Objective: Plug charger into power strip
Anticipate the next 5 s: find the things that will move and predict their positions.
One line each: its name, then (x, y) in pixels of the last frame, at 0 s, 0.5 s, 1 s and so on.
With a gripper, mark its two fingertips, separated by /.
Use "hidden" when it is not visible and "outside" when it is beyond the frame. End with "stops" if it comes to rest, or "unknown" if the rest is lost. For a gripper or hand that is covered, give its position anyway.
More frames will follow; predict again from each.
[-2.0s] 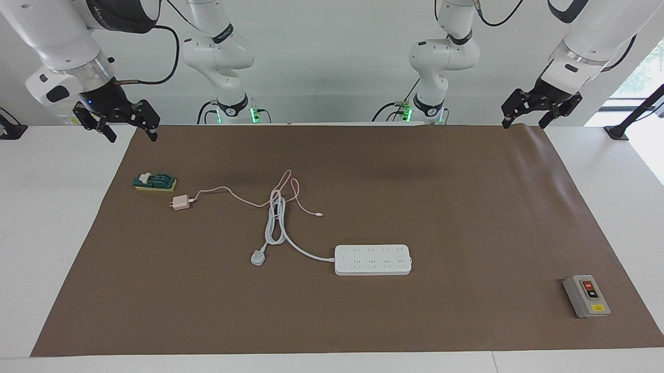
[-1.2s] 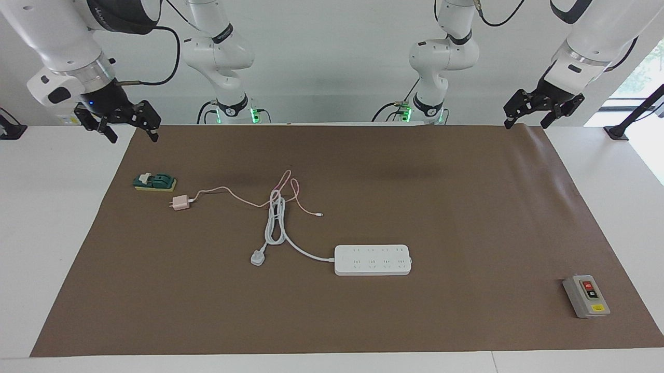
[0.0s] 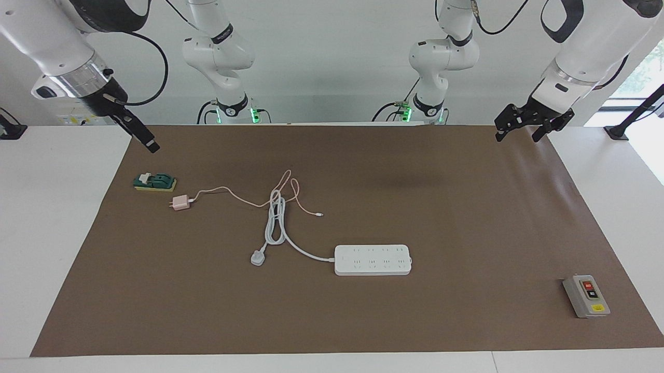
robot's left gripper: (501, 138)/(534, 138) (491, 143)/(523, 146) (449, 156)/(469, 166) (406, 186)/(414, 201) (402, 185)/(400, 204) (398, 167)/(393, 187) (396, 151)/(391, 171) (391, 165)/(387, 183) (388, 174)/(383, 189) (383, 172)/(379, 188) (379, 173)/(375, 188)
robot's right gripper: (136, 134)/(155, 149) (152, 159)/(158, 178) (169, 173)/(166, 197) (174, 180)/(171, 205) (173, 184)/(171, 208) (173, 184)/(172, 208) (178, 187)/(177, 211) stops

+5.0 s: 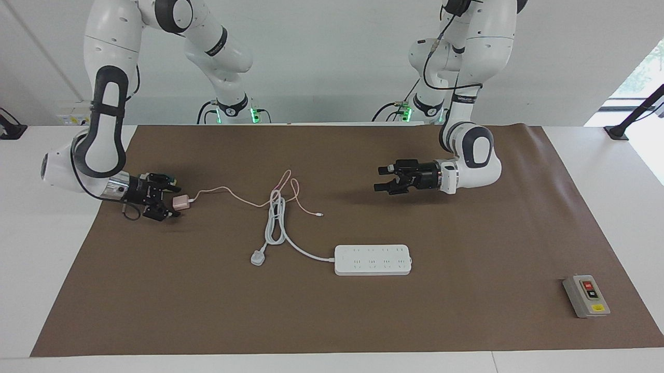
pink charger with cable: (181, 202) (180, 201) (180, 200) (198, 201) (228, 197) (252, 196) (278, 191) (299, 191) (321, 193) (339, 193) (340, 193)
robot's left gripper: (379, 173)/(375, 188) (379, 175)/(375, 190) (379, 176)/(375, 191) (379, 176)/(375, 191) (379, 176)/(374, 191) (378, 178)/(373, 194) (378, 179)/(373, 195) (379, 181)/(375, 197) (380, 184)/(378, 201) (381, 183)/(380, 201) (384, 181)/(383, 200)
robot's right gripper: (179, 192)/(179, 214) (181, 198)/(181, 209) (180, 197)/(180, 209) (199, 198)/(198, 212) (230, 194)/(229, 208) (259, 188)/(260, 201) (279, 187)/(280, 200) (294, 187)/(294, 201) (319, 189)/(320, 203) (339, 188)/(339, 201) (340, 189)/(340, 202)

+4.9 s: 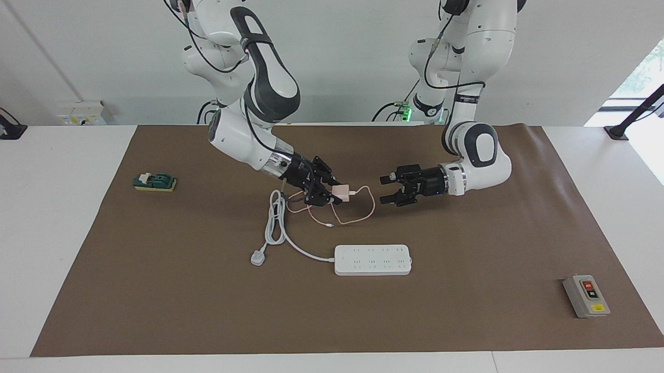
pink charger with cable: (340, 193) (339, 194) (338, 195) (333, 198) (324, 205) (330, 206) (342, 203) (351, 198) (356, 195) stops
robot's left gripper: (383, 182)/(383, 200) (386, 182)/(387, 201) (374, 182)/(377, 200) (366, 180)/(369, 198) (360, 181)/(364, 199) (359, 183)/(363, 200) (358, 182)/(362, 199) (359, 184)/(362, 202) (367, 185)/(368, 202) stops
robot's right gripper: (340, 188)/(340, 202) (340, 189)/(339, 202) (338, 190)/(337, 203) (335, 194)/(334, 207) (324, 201)/(321, 214) (331, 201)/(328, 215) (344, 199)/(341, 212) (355, 192)/(353, 205) stops

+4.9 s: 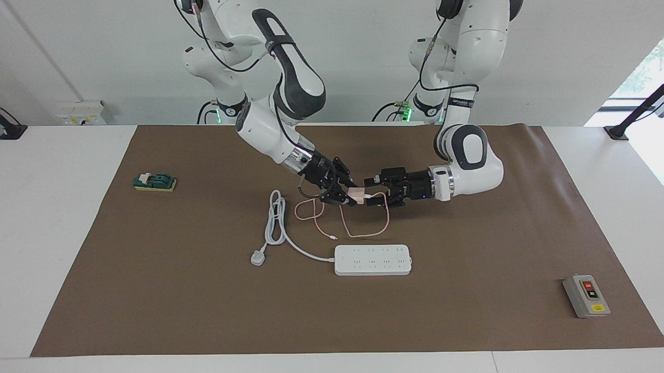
pink charger with cable: (356, 195) (356, 196) (355, 196) (355, 196) (355, 196) (355, 196) (355, 196) (355, 196) (355, 196) (362, 198) (393, 193)
robot's left gripper: (367, 184)/(369, 202) (366, 185)/(368, 204) (364, 188)/(367, 208) (364, 187)/(367, 206) (364, 186)/(367, 205) (363, 188)/(366, 207) (360, 190)/(363, 205) (358, 194)/(359, 201) (358, 194)/(359, 201) (368, 197)/(368, 203) (399, 194)/(402, 199)
robot's right gripper: (357, 191)/(354, 203) (356, 191)/(354, 204) (356, 192)/(354, 204) (356, 192)/(354, 204) (356, 192)/(354, 204) (356, 192)/(354, 204) (356, 192)/(354, 204) (356, 192)/(354, 204) (356, 188)/(352, 206) (352, 185)/(346, 210) (334, 193)/(327, 217)

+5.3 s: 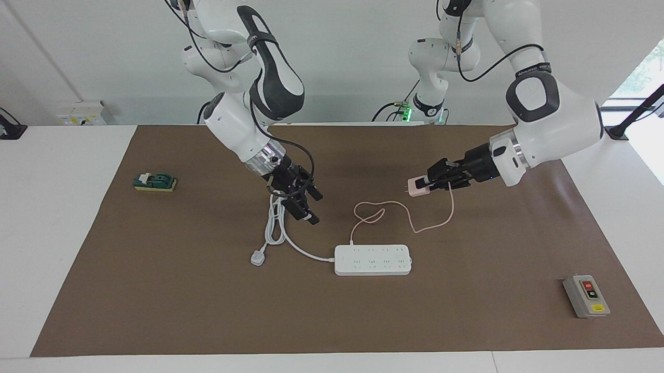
pink charger with cable: (418, 187) (449, 165) (460, 160) (476, 150) (472, 147) (471, 149) (469, 156) (438, 189) (415, 221) (406, 240) (405, 246)
robot's left gripper: (420, 184)/(425, 187) (447, 164)/(456, 164) (460, 159)/(469, 158) (478, 148)/(487, 145) (470, 148)/(477, 144) (484, 147)/(492, 143) (482, 151)/(488, 145) (439, 194)/(441, 184) (417, 227)/(416, 217) (409, 247)/(407, 237) (410, 250)/(409, 240)
robot's right gripper: (320, 200)/(317, 221) (255, 212)/(263, 231) (222, 195)/(239, 213) (203, 153)/(228, 167) (162, 138)/(190, 150) (162, 141)/(189, 154) (162, 137)/(190, 149) (157, 131)/(185, 143) stops

